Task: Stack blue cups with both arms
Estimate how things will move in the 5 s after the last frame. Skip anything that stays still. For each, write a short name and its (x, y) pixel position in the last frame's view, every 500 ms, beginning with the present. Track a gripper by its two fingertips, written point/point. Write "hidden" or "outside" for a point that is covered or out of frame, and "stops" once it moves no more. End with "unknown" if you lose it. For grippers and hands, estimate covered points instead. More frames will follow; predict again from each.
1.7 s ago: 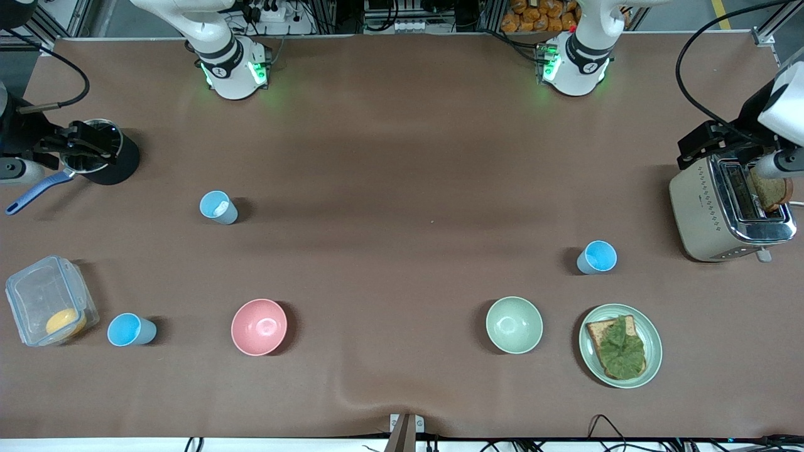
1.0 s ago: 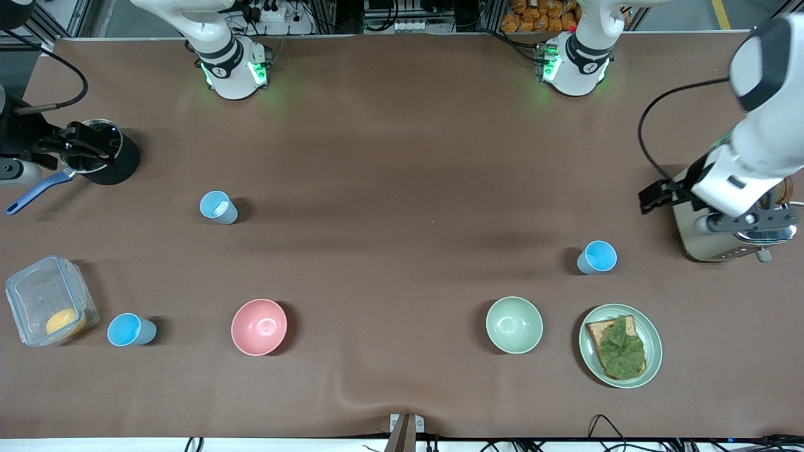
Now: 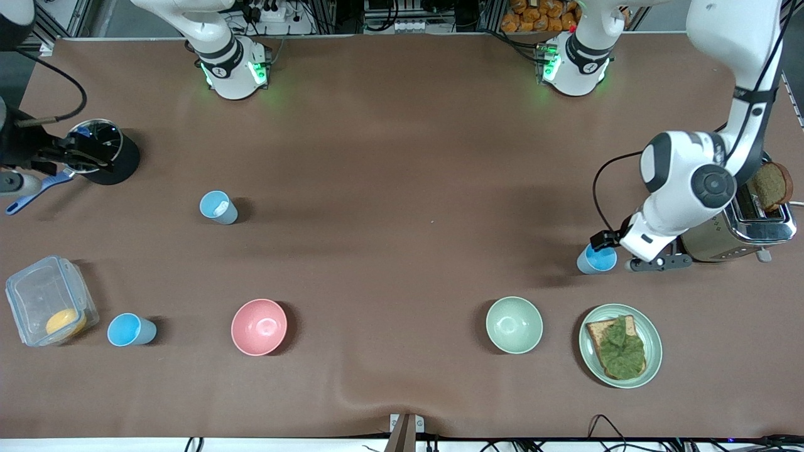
pale blue cup: (219, 207) (219, 207) (219, 207) (219, 207) (219, 207) (218, 209) (220, 210) (238, 210) (287, 205) (350, 196) (398, 190)
bright blue cup: (597, 257) (596, 258) (596, 258) (590, 254) (575, 241) (569, 229) (565, 224) (563, 225) (562, 228) (560, 230) (554, 232)
robot's left gripper: (599, 249)/(634, 246) (595, 254)/(627, 250) (604, 256)/(610, 255) (602, 257)/(603, 257) (586, 244)/(587, 244) (587, 225)/(589, 225) (579, 224)/(580, 224) (578, 226)/(579, 226) (578, 228)/(579, 228) (574, 232)/(576, 232) (574, 235)/(575, 235)
robot's right gripper: (57, 170)/(109, 167) (99, 194)/(144, 190) (142, 198)/(182, 192) (154, 204)/(190, 198) (165, 213)/(199, 207) (182, 218)/(204, 215) (199, 214)/(202, 213) (216, 212)/(217, 212) (270, 205)/(272, 205) (359, 180)/(360, 180) (381, 187)/(386, 188)

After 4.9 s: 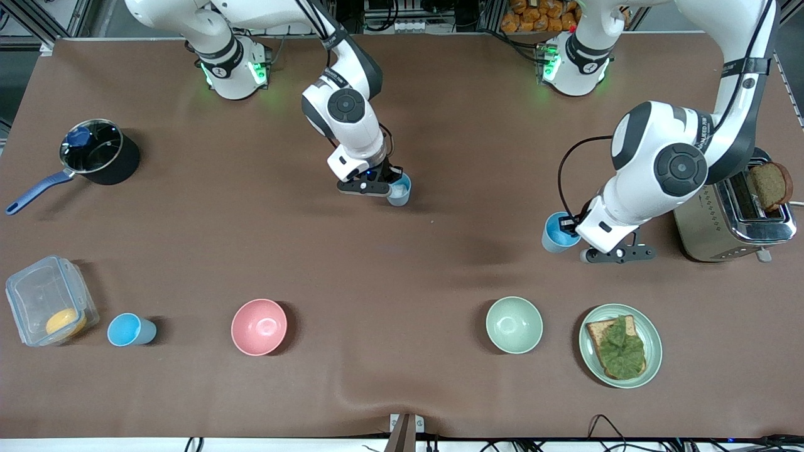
bright blue cup: (559, 232) (538, 230) (478, 205) (424, 187) (397, 182) stops
robot's left gripper: (574, 234)/(575, 234) (564, 234)/(566, 234) (497, 209)/(498, 209) (421, 175)/(423, 175) (412, 177)/(413, 177) (407, 178)/(408, 178) (401, 186)/(413, 183) (423, 208)/(460, 198) (519, 216)/(564, 205) (592, 213)/(641, 205) (633, 186)/(685, 181)
robot's right gripper: (383, 185)/(384, 185) (353, 191)/(375, 194) (239, 190)/(279, 189) (118, 170)/(161, 167) (79, 173)/(123, 168) stops

